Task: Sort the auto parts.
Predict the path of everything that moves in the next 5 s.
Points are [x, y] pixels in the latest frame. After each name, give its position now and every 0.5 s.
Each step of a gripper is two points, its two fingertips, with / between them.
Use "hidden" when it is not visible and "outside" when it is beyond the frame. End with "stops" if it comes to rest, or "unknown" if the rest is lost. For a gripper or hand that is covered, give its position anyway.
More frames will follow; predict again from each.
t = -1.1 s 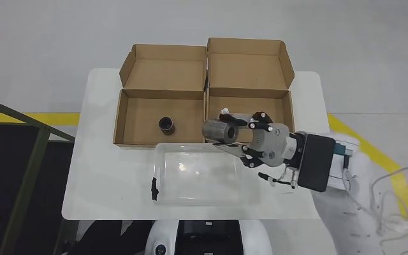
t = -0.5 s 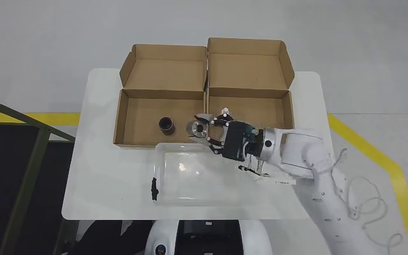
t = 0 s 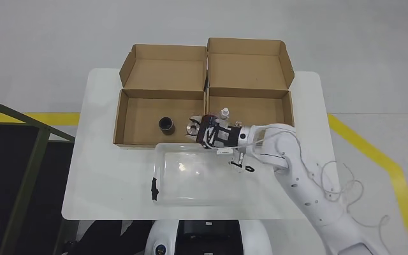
robot's right gripper: [187, 134]/[190, 121] [184, 133]/[188, 121] [184, 130]/[188, 119] [181, 128]/[184, 118] [180, 129]/[184, 120] [178, 130]/[183, 120] [171, 131]/[179, 112] [174, 136]/[187, 103] [206, 143]/[227, 102] [242, 152]/[272, 116] [262, 166]/[297, 133]

